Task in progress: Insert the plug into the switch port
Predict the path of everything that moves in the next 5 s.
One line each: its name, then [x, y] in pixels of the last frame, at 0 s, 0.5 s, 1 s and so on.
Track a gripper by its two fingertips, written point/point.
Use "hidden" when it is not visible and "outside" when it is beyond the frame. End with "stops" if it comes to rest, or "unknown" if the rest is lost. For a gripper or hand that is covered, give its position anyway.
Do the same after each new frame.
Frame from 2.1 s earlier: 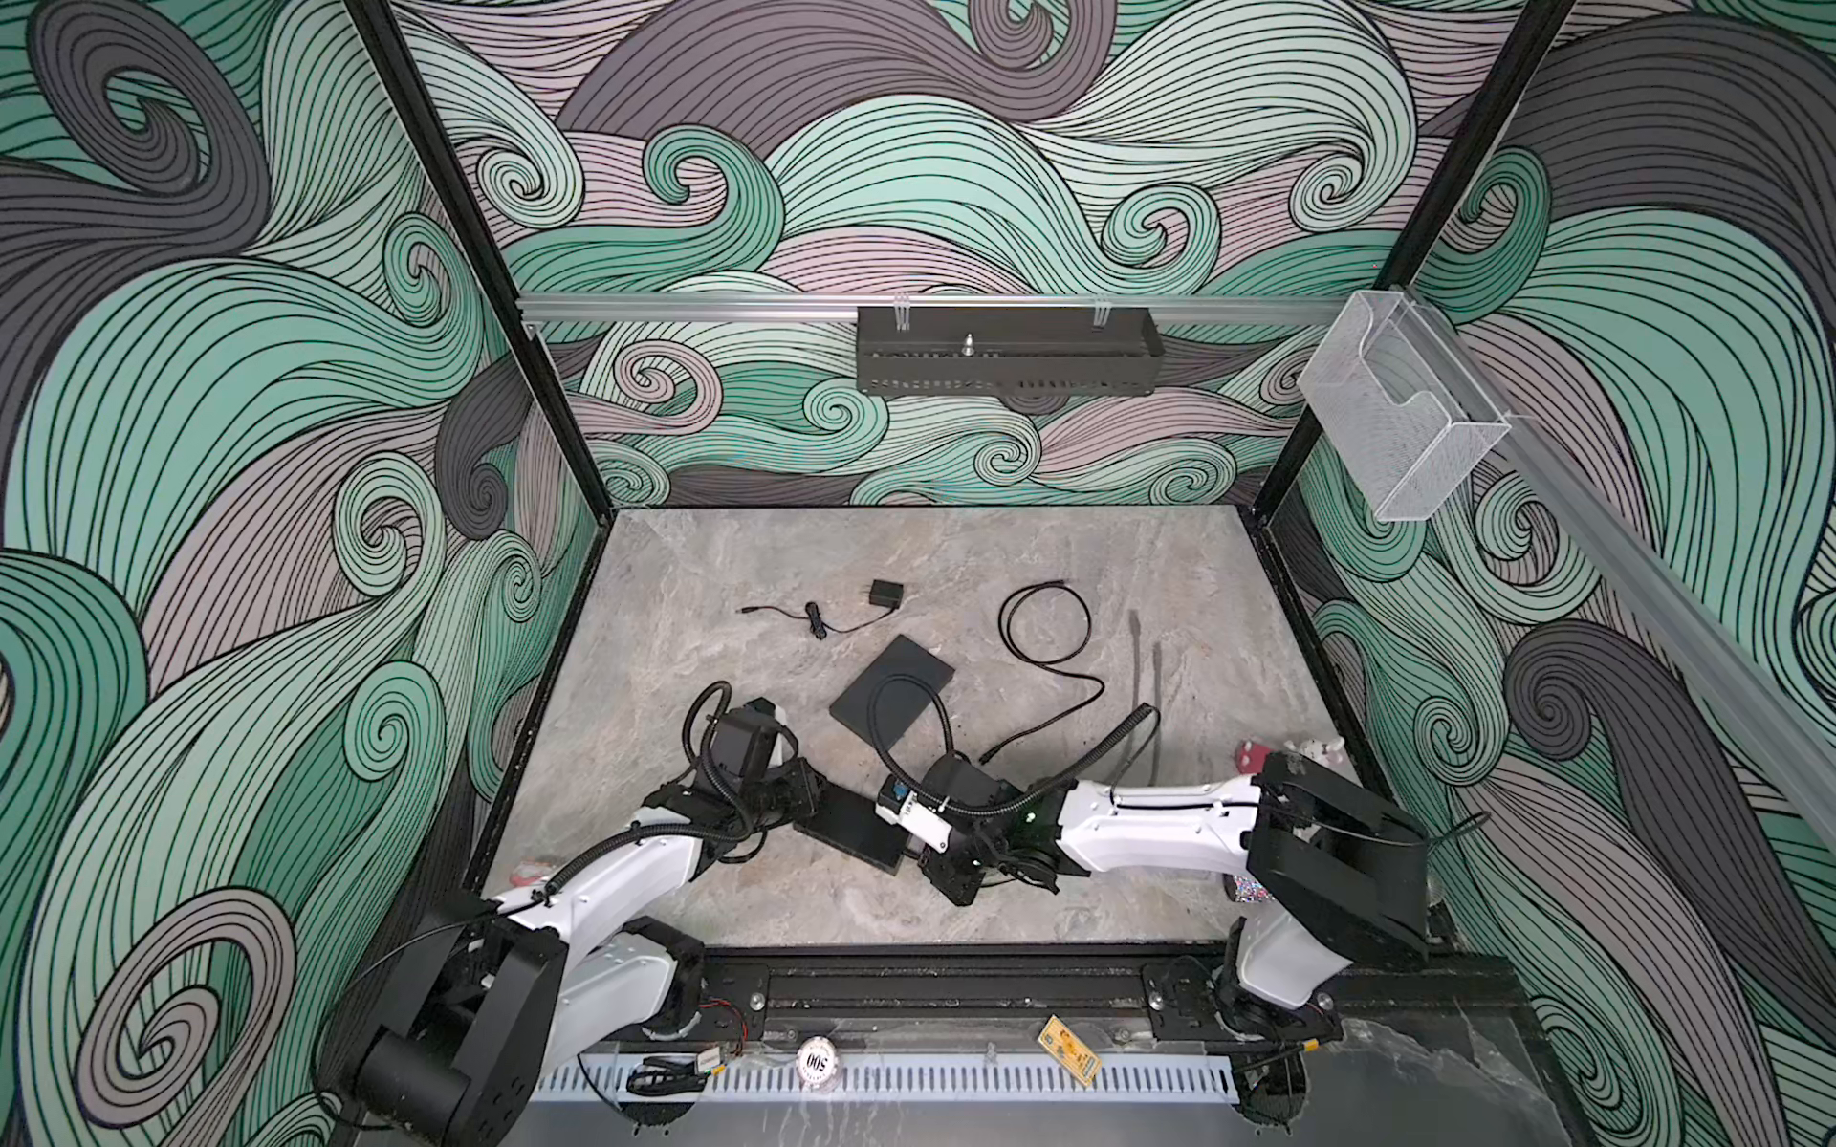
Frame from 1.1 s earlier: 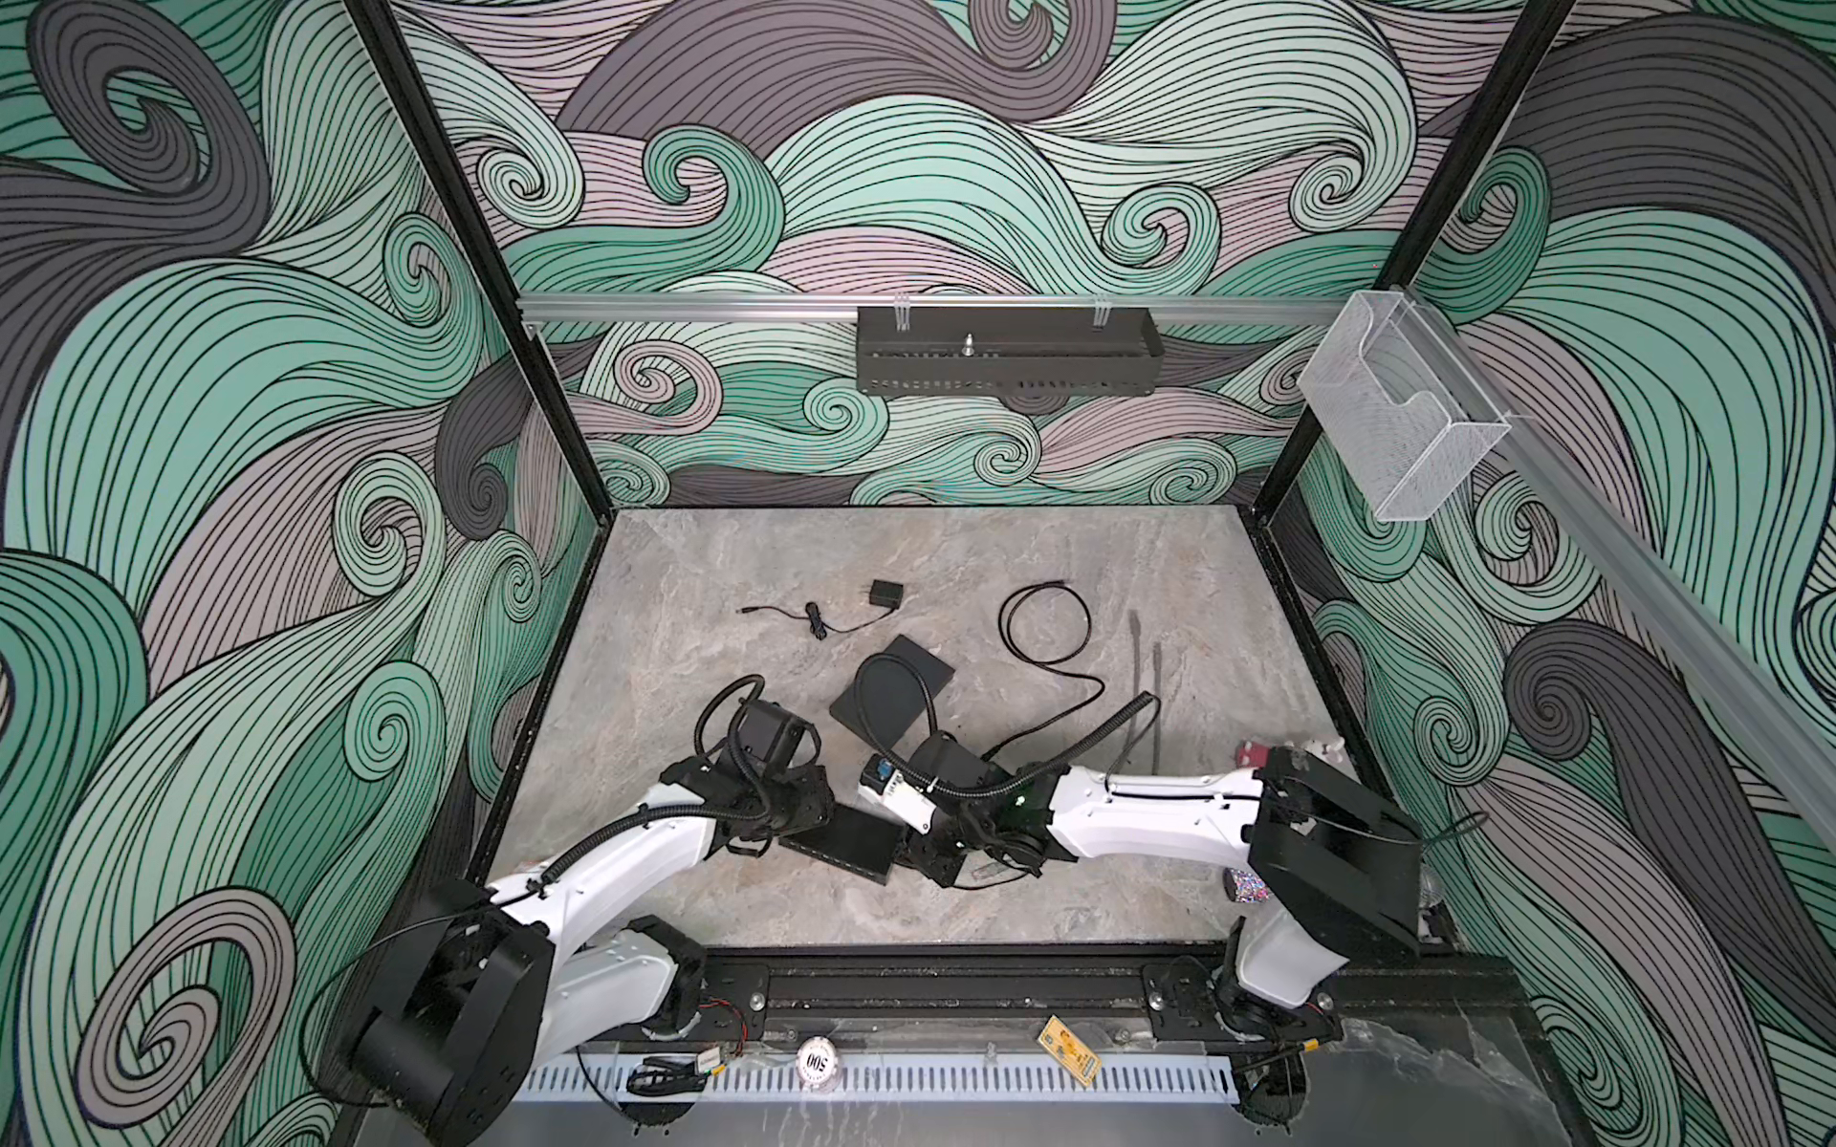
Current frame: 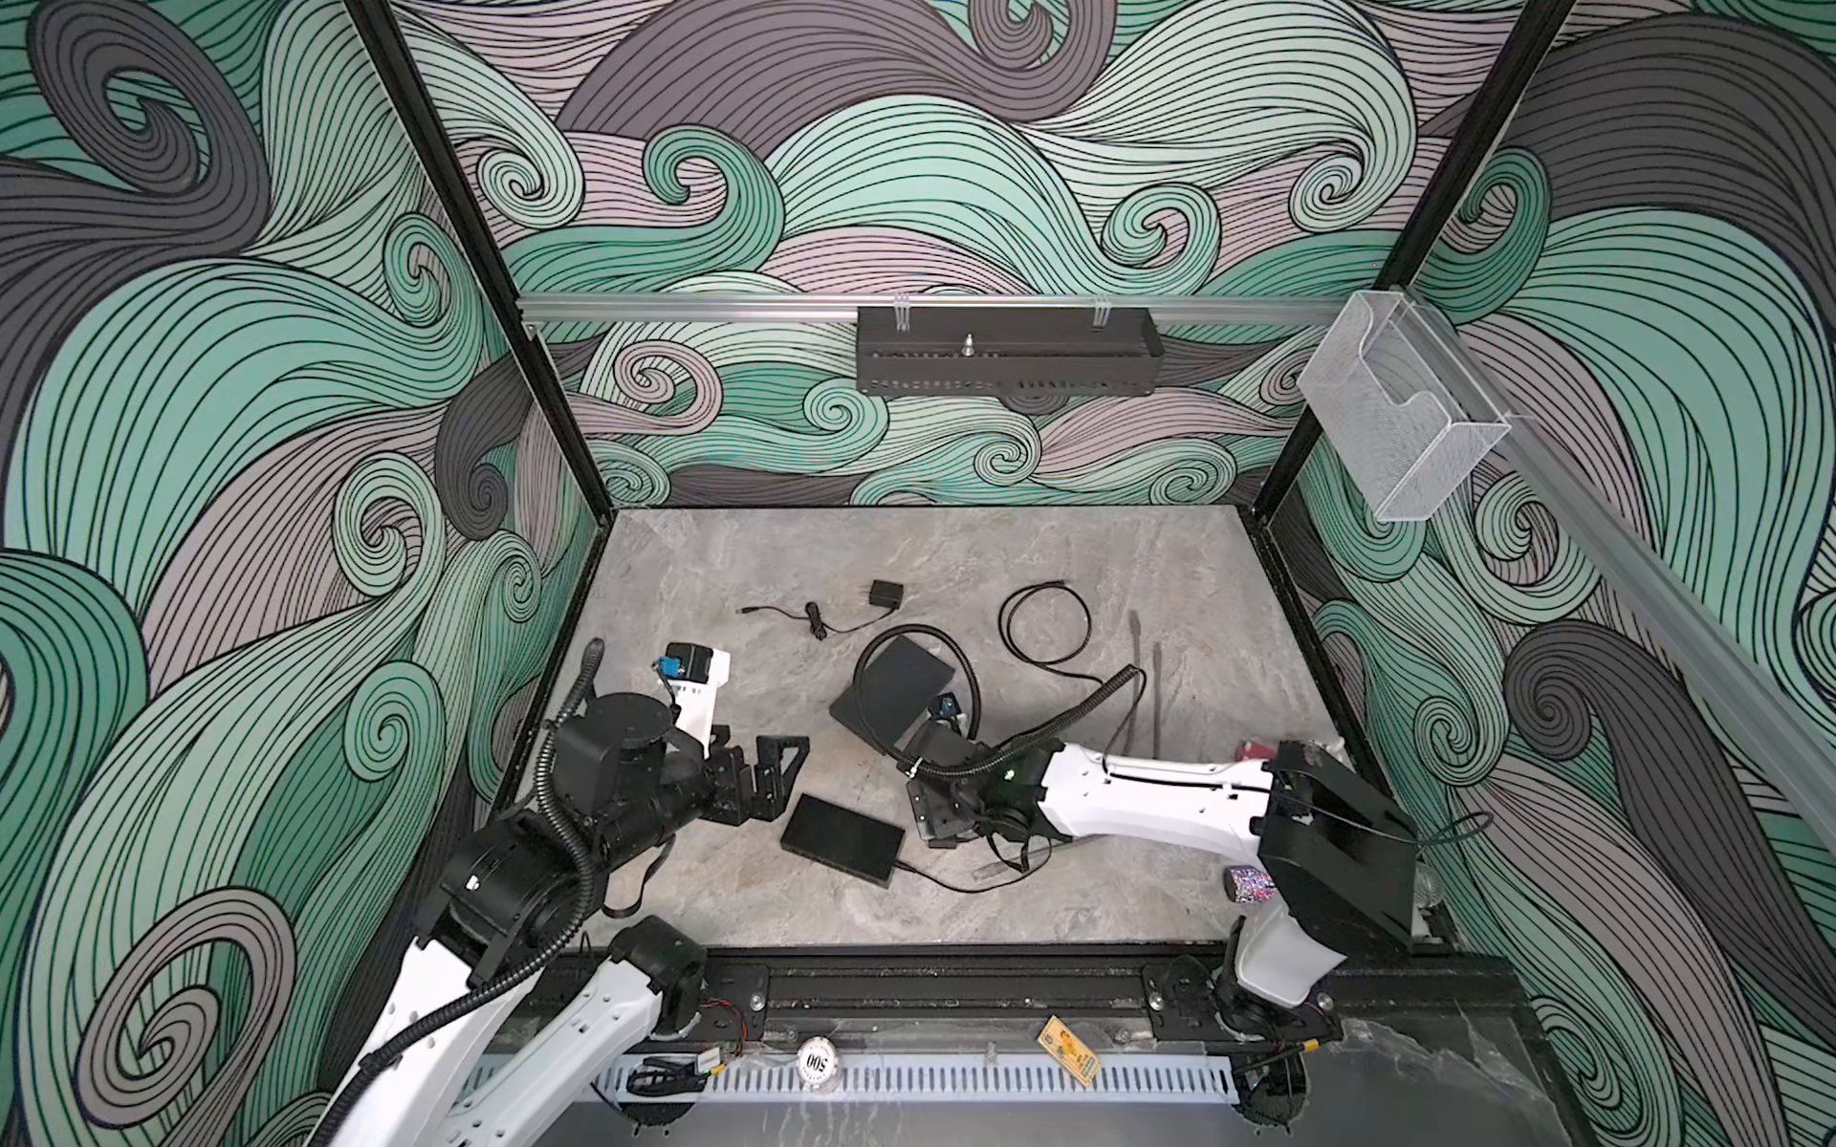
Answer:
black power adapter with cord: [1027, 857] [1027, 857] [1014, 857] [935, 802] [855, 761] [813, 742] [804, 735] [794, 727] stops
robot's left gripper: [731, 731]/[807, 741] [726, 749]/[801, 759] [704, 749]/[779, 757] [687, 749]/[763, 754] [673, 748]/[750, 746] [670, 745]/[748, 739] [667, 744]/[746, 733] [665, 742]/[744, 730] [681, 743]/[758, 731] [680, 744]/[757, 734] [750, 757]/[799, 741]
robot's right gripper: [923, 801]/[981, 782] [925, 811]/[966, 804] [925, 806]/[949, 803] [855, 708]/[880, 697] [774, 715]/[795, 701] [701, 703]/[721, 691] [705, 703]/[737, 680] [798, 661]/[839, 639] [908, 545]/[949, 548] [890, 582]/[934, 585] [933, 656]/[980, 657]

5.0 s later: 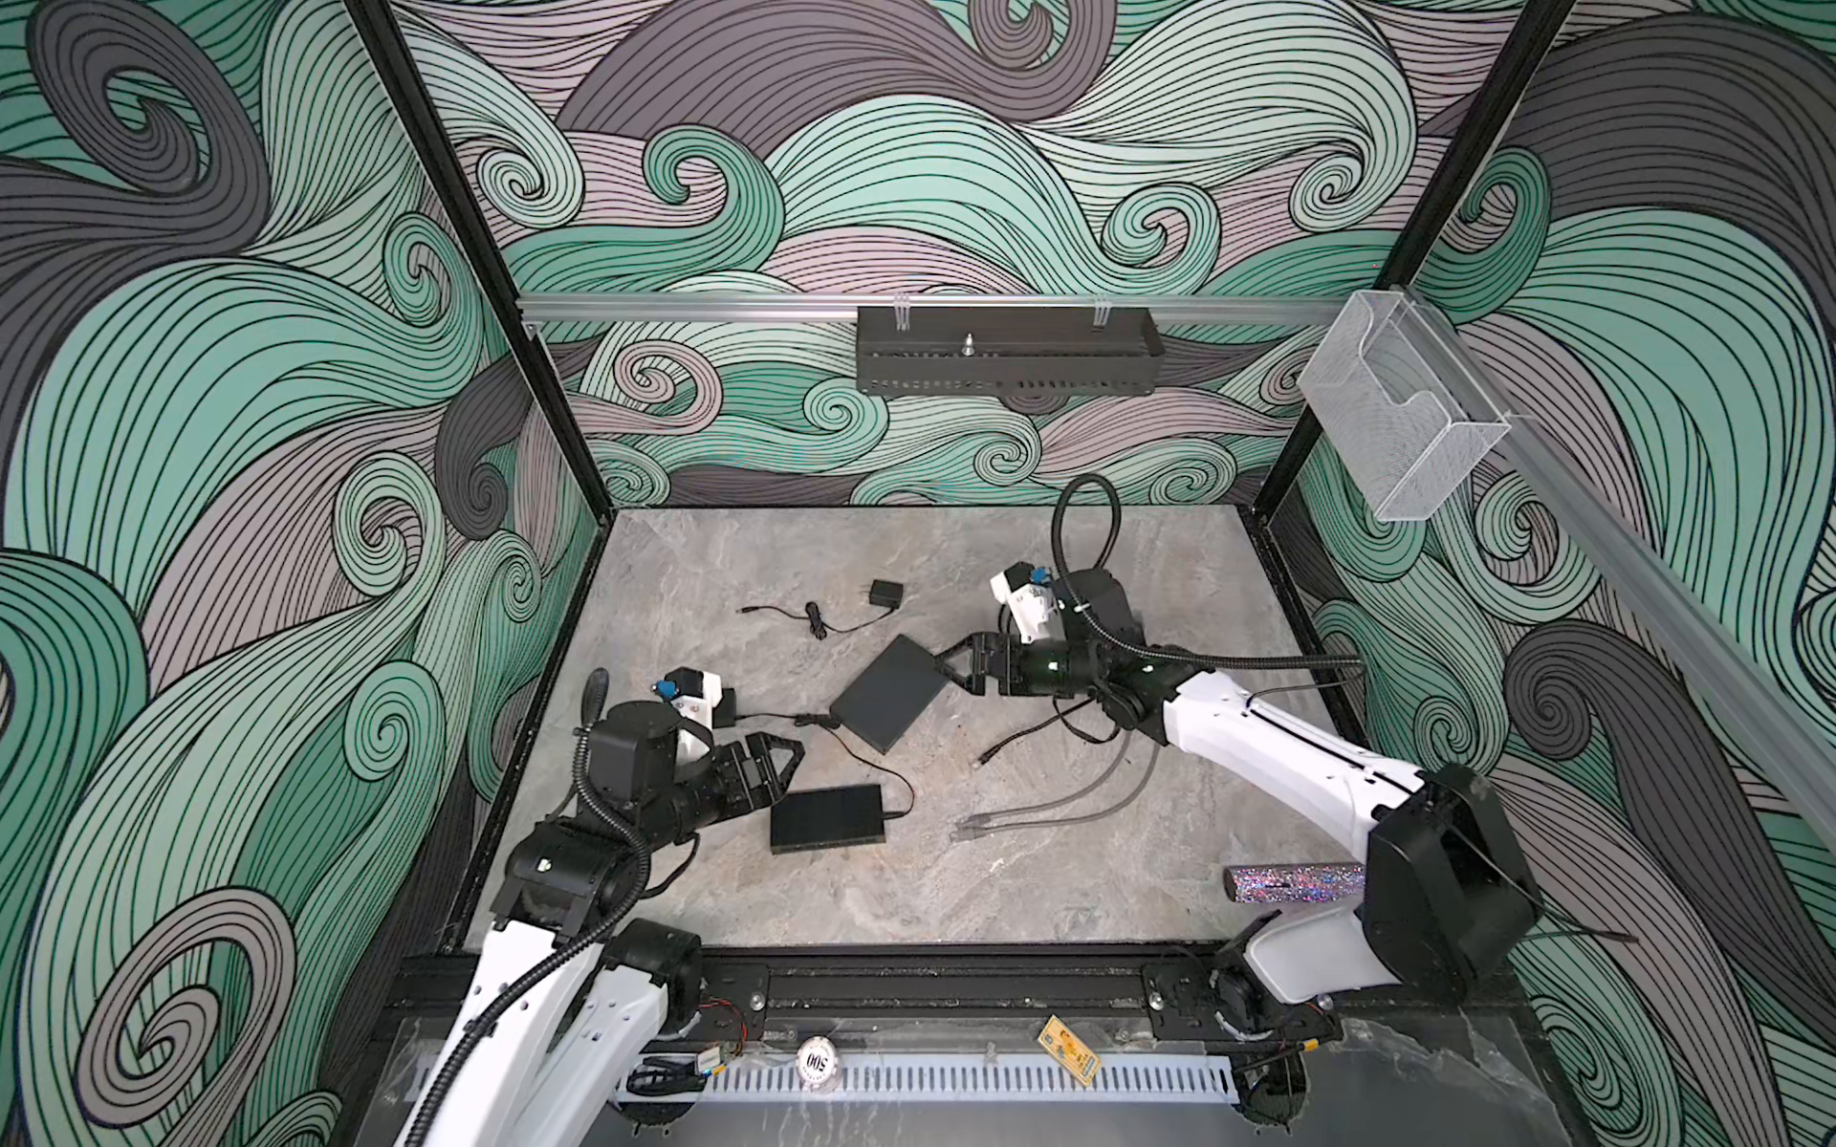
black rectangular network switch: [826, 817] [824, 817] [822, 817] [820, 817] [819, 816] [818, 815] [798, 812] [783, 803] [818, 812] stops
black power adapter with cord: [792, 725] [789, 723] [785, 721] [782, 719] [780, 718] [778, 717] [769, 717] [752, 720] stops
robot's left gripper: [755, 766]/[801, 749] [762, 820]/[800, 790] [769, 819]/[800, 797] [770, 823]/[801, 801] [758, 840]/[794, 814] [771, 850]/[805, 824] [764, 867]/[797, 839] [768, 869]/[799, 841] [780, 850]/[808, 823] [774, 823]/[806, 794] [776, 757]/[813, 733]
robot's right gripper: [933, 666]/[979, 669] [880, 792]/[915, 786] [868, 802]/[901, 799] [859, 808]/[894, 800] [850, 813]/[885, 805] [832, 795]/[867, 790] [775, 765]/[810, 759] [740, 757]/[776, 748] [797, 752]/[833, 745] [852, 775]/[891, 762] [862, 782]/[902, 771]

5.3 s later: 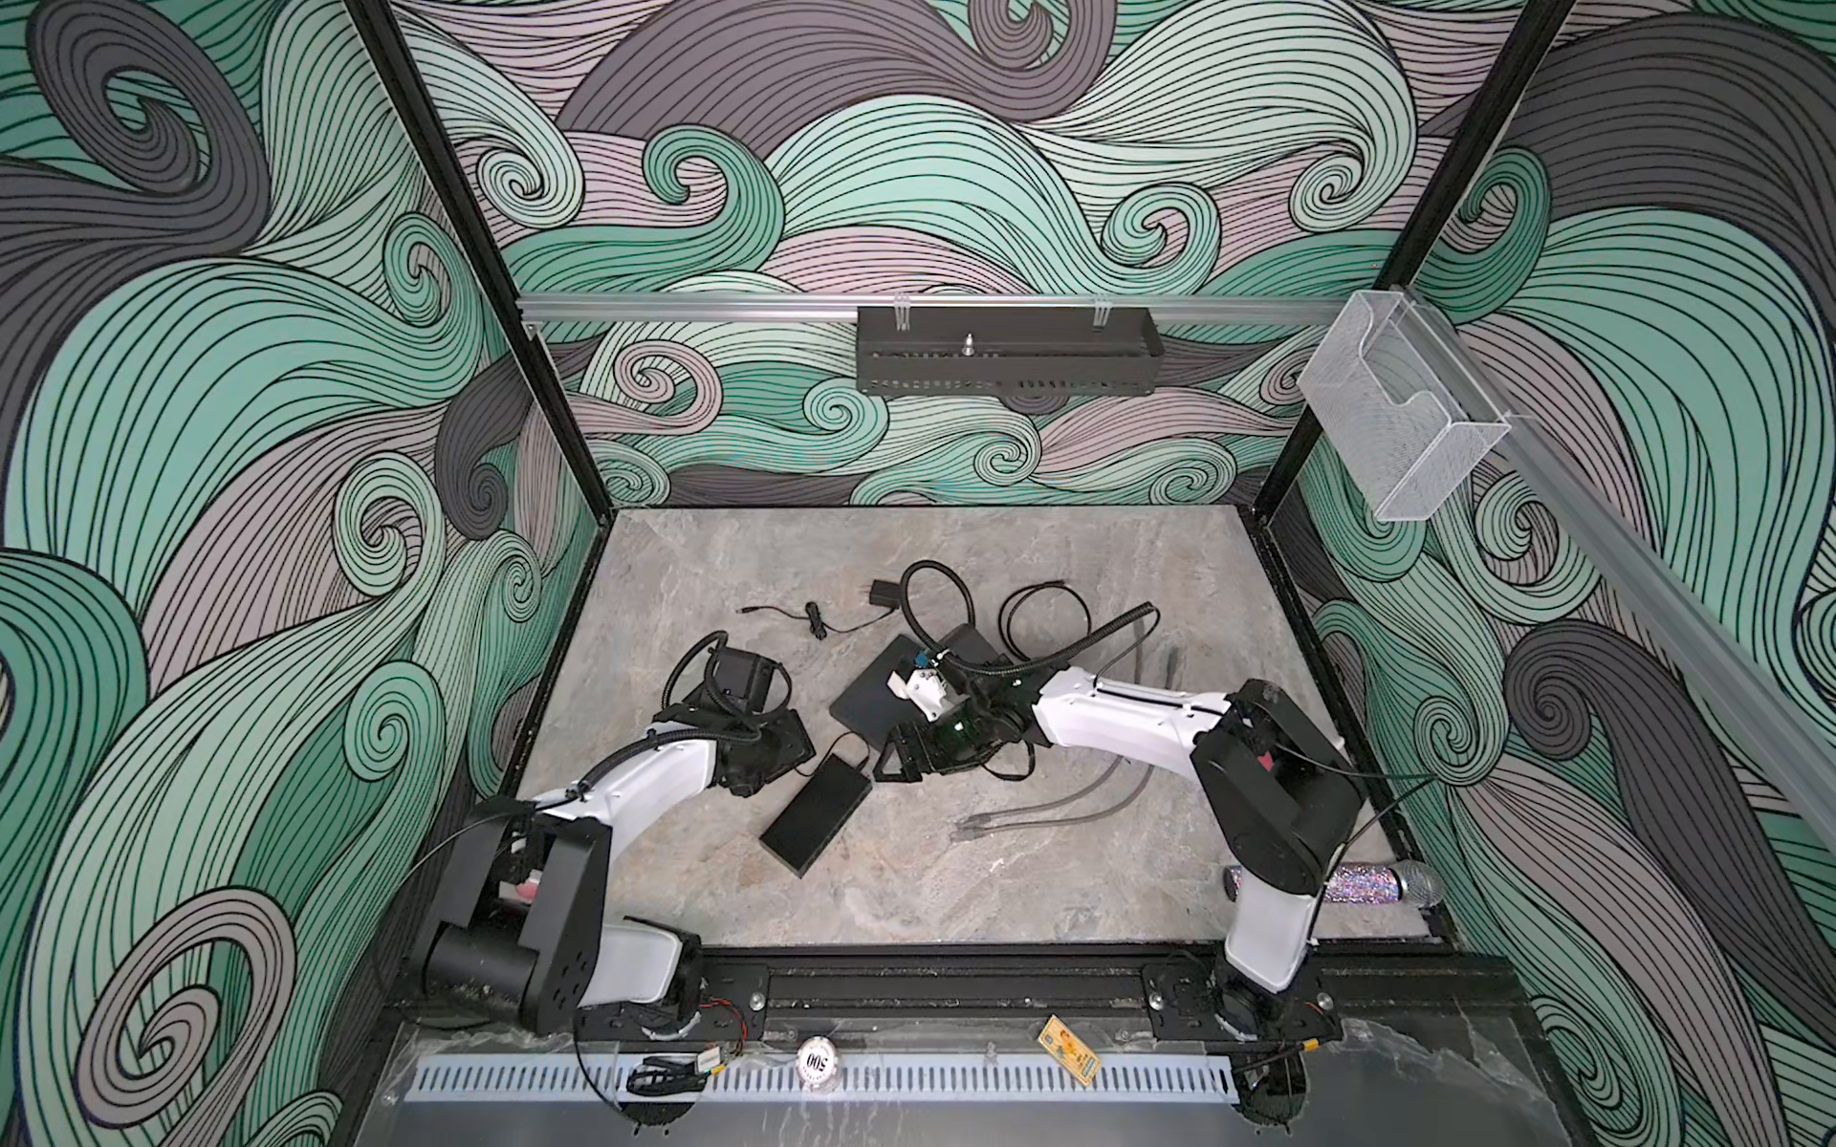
black power adapter with cord: [757, 731] [743, 726] [729, 720] stops
robot's left gripper: [772, 770]/[809, 747] [773, 737]/[779, 733] [729, 738]/[752, 715] [756, 788]/[785, 757] [769, 827]/[795, 796] [766, 765]/[809, 727] [784, 711]/[825, 713] [794, 735]/[831, 742] stops
robot's right gripper: [877, 776]/[916, 769] [892, 788]/[930, 782] [892, 788]/[930, 783] [857, 792]/[892, 788] [821, 799]/[856, 797] [938, 793]/[979, 776] [1018, 845]/[1045, 829] [994, 850]/[1019, 826] [967, 870]/[990, 843] [963, 851]/[983, 823] [973, 835]/[993, 807]

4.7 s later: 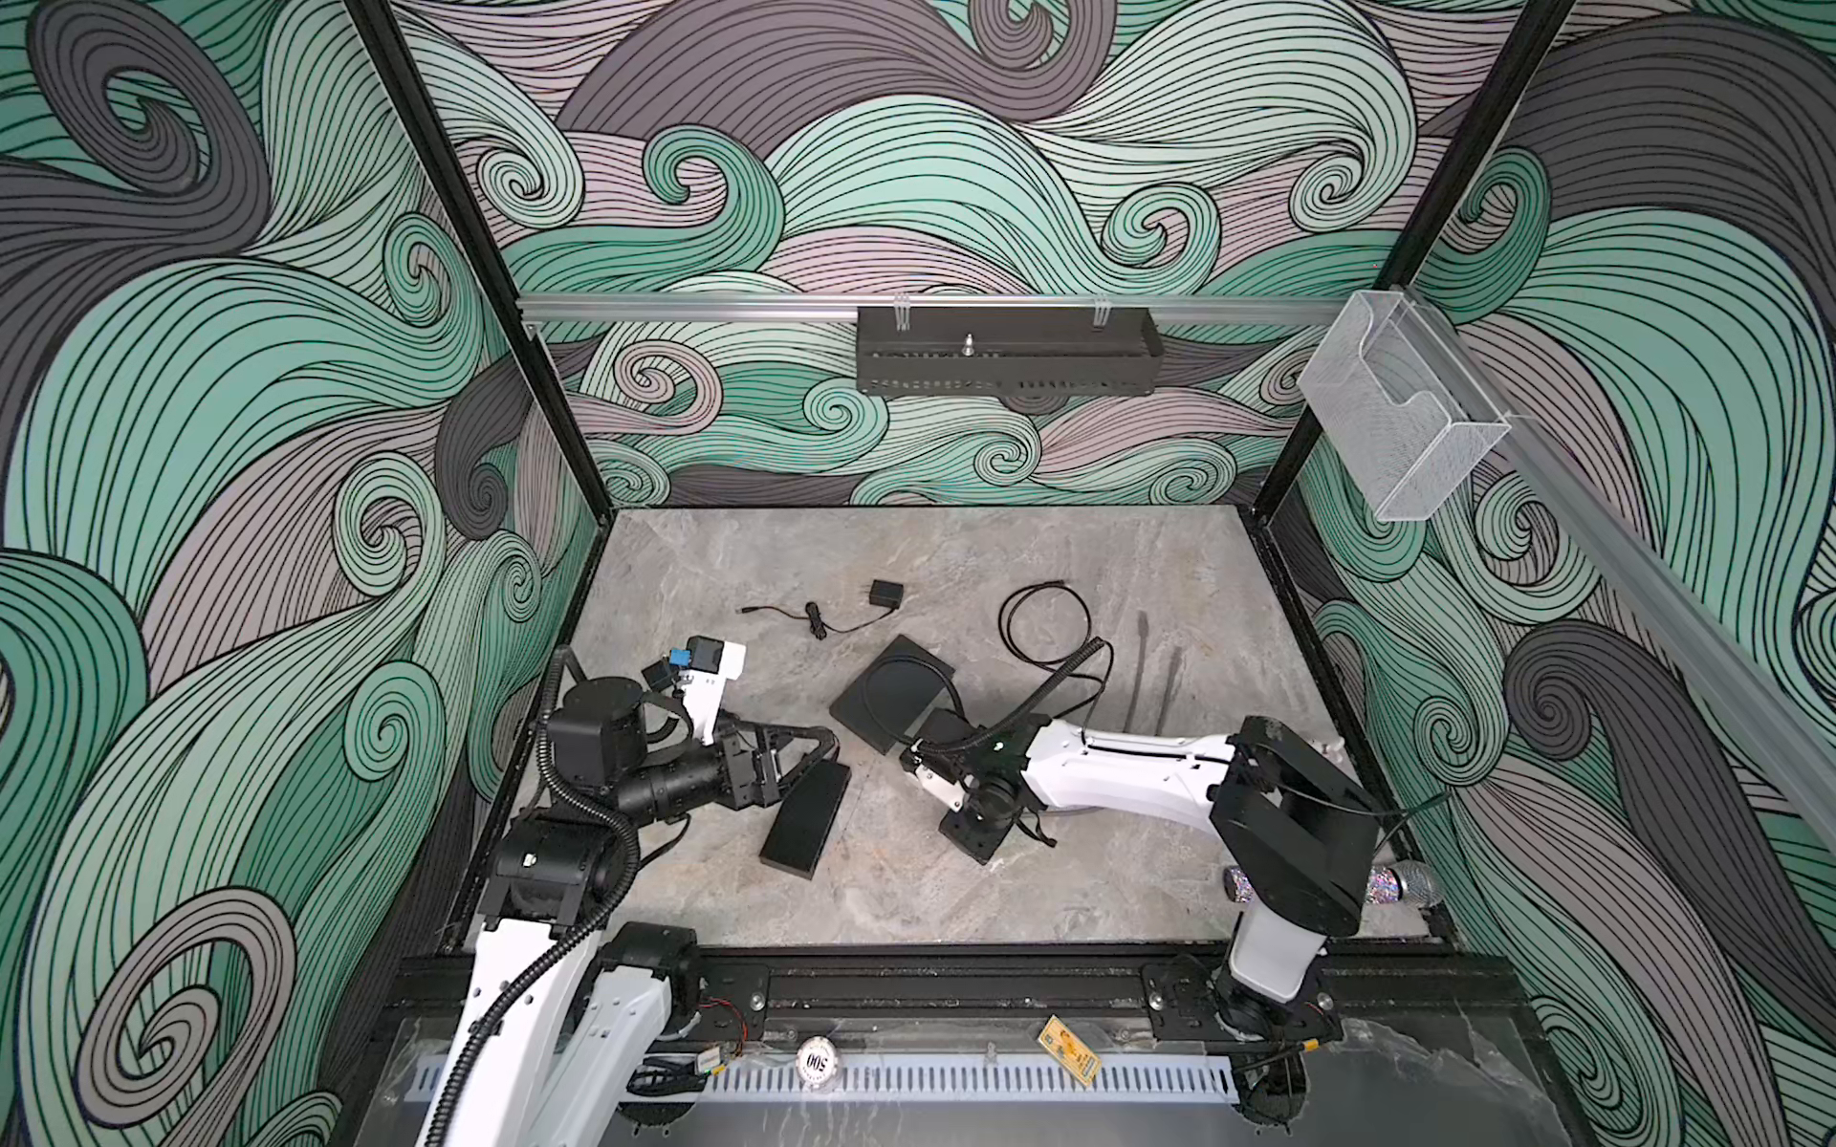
grey ethernet cable: [1127, 789] [1127, 780] [1127, 778] [1127, 777] [1127, 777] [1125, 789] [1120, 796] [1116, 799] [1113, 800] [1118, 813] [1124, 830]
robot's right gripper: [964, 847]/[984, 818] [976, 831]/[997, 804] [976, 829]/[997, 803] [976, 812]/[999, 787] [1019, 809]/[1047, 793] [1017, 827]/[1045, 810] [984, 849]/[1007, 830] [945, 865]/[964, 838] [934, 873]/[952, 845] [943, 881]/[963, 848] [978, 879]/[996, 852]

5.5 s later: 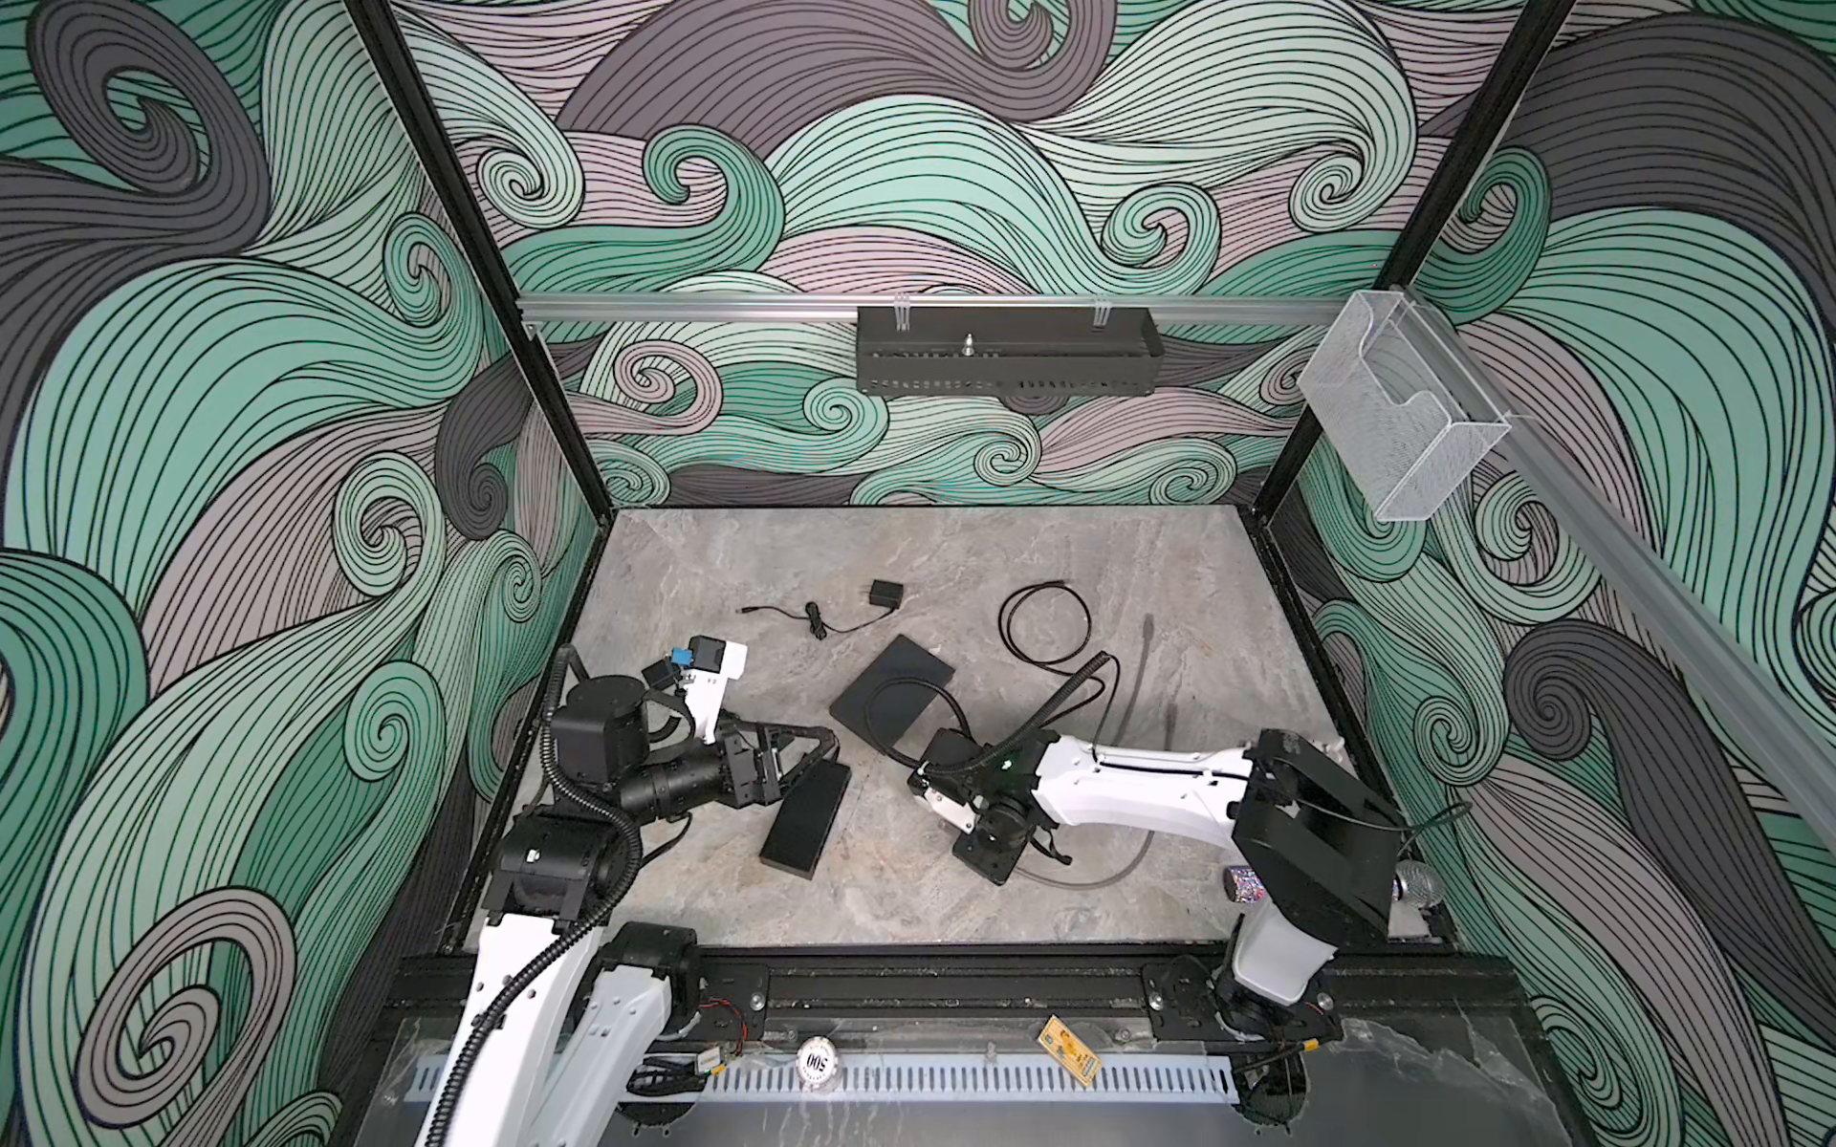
grey ethernet cable: [1130, 846] [1113, 863] [1096, 895] [1096, 899] [1096, 900] [1096, 898] [1096, 898] [1096, 898] [1090, 892] [1028, 862] [1029, 884]
robot's left gripper: [793, 732]/[830, 735] [837, 735]/[862, 781] [891, 781]/[889, 854] [921, 797]/[913, 850] [939, 811]/[931, 859] [939, 816]/[932, 857] [942, 824]/[936, 859] [941, 829]/[937, 855] [939, 823]/[937, 839] [924, 796]/[927, 819] [780, 703]/[834, 732]
robot's right gripper: [987, 855]/[990, 850] [967, 827]/[968, 824] [976, 866]/[976, 863] [981, 874]/[981, 871] [983, 874]/[983, 871] [982, 868]/[983, 865] [981, 867]/[982, 864] [981, 867]/[982, 864] [981, 871]/[985, 847] [970, 849]/[997, 766] [944, 905]/[961, 853]

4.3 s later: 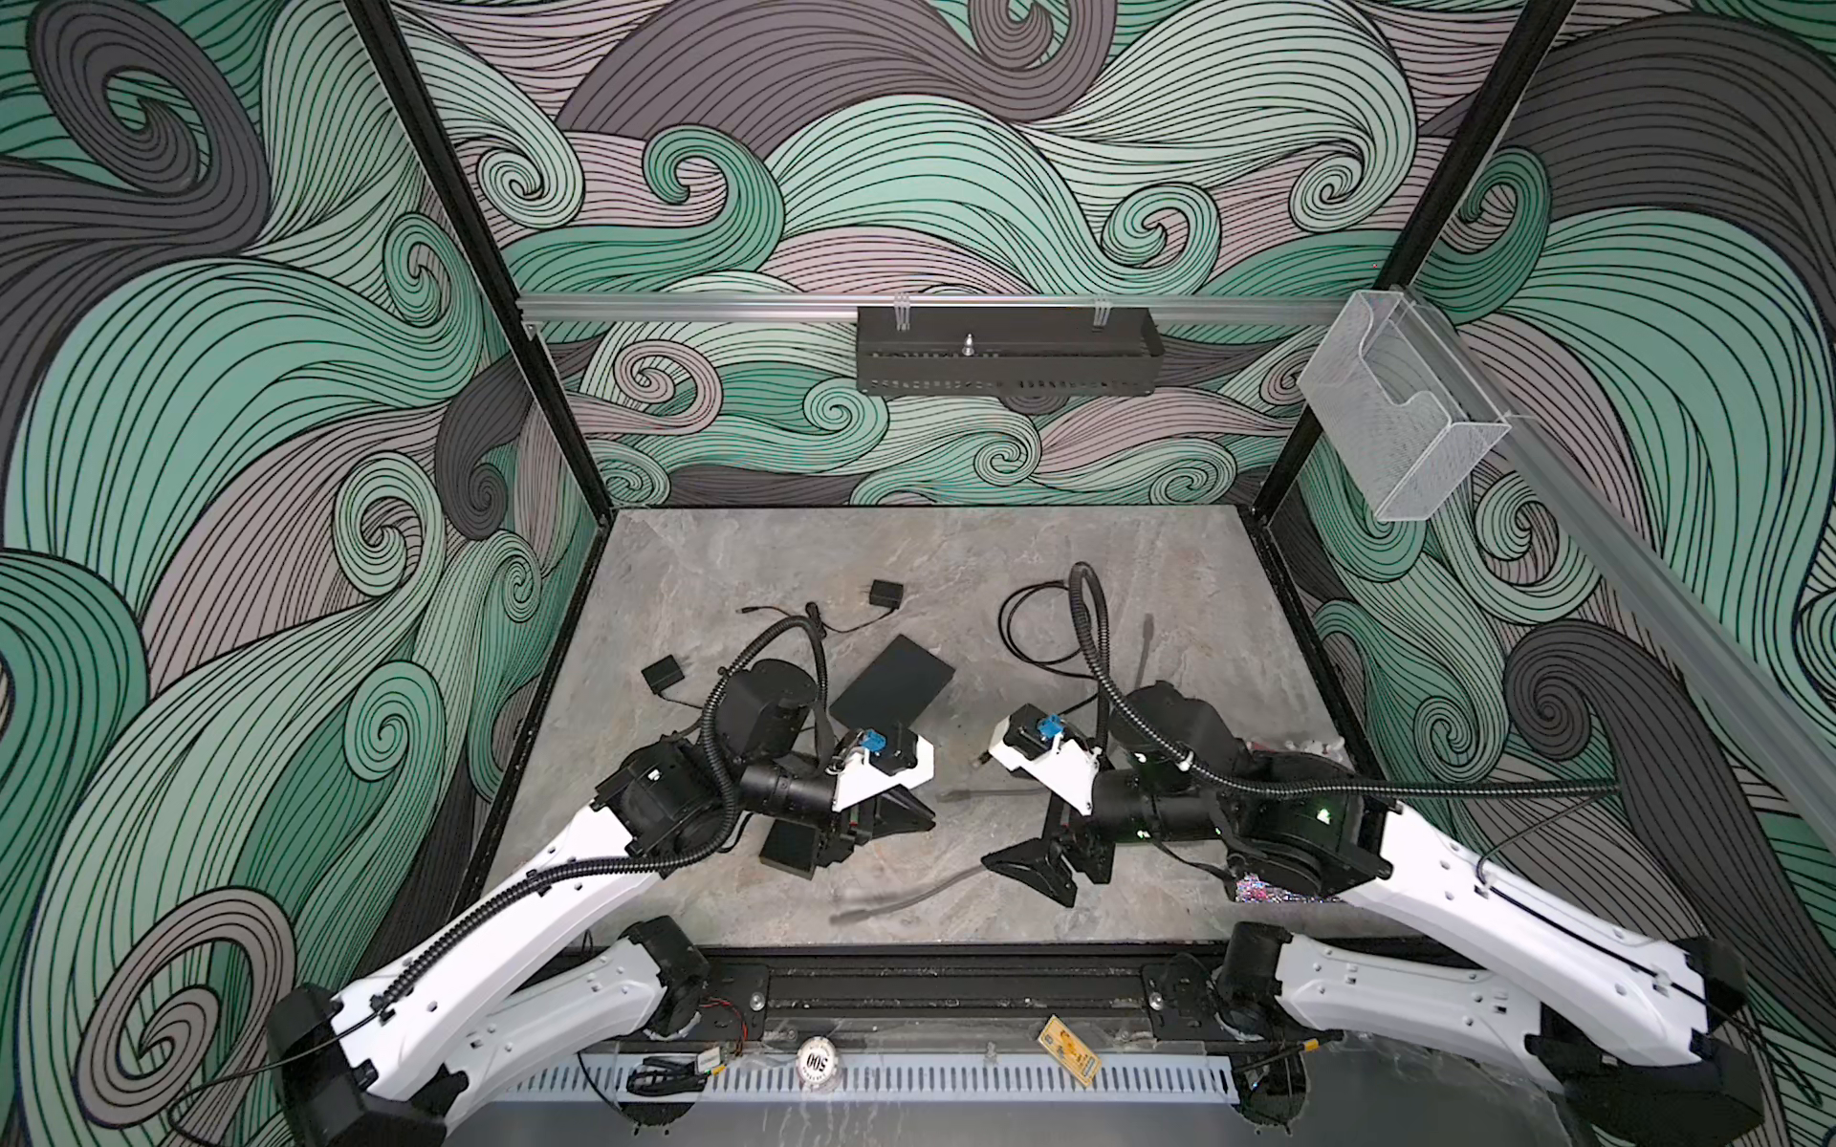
grey ethernet cable: [1027, 855] [1029, 877] [1028, 897] [1027, 906] [1030, 906] [1052, 879] [1055, 880] [1053, 887] [1053, 889] [1060, 878] [1068, 867]
robot's left gripper: [931, 817]/[931, 826] [839, 721]/[879, 769] [706, 717]/[764, 732] [698, 735]/[754, 748] [696, 740]/[752, 755] [729, 723]/[784, 752] [862, 765]/[880, 830] [892, 776]/[897, 841] [910, 779]/[912, 812] [912, 799]/[912, 812] [909, 777]/[910, 781]
robot's right gripper: [985, 861]/[1009, 774] [943, 877]/[966, 821] [925, 950]/[928, 899] [884, 940]/[882, 912] [880, 931]/[880, 928] [912, 852]/[912, 850] [966, 862]/[966, 859] [981, 869]/[981, 867] [975, 871]/[975, 869] [976, 862]/[975, 860] [978, 827]/[984, 794]

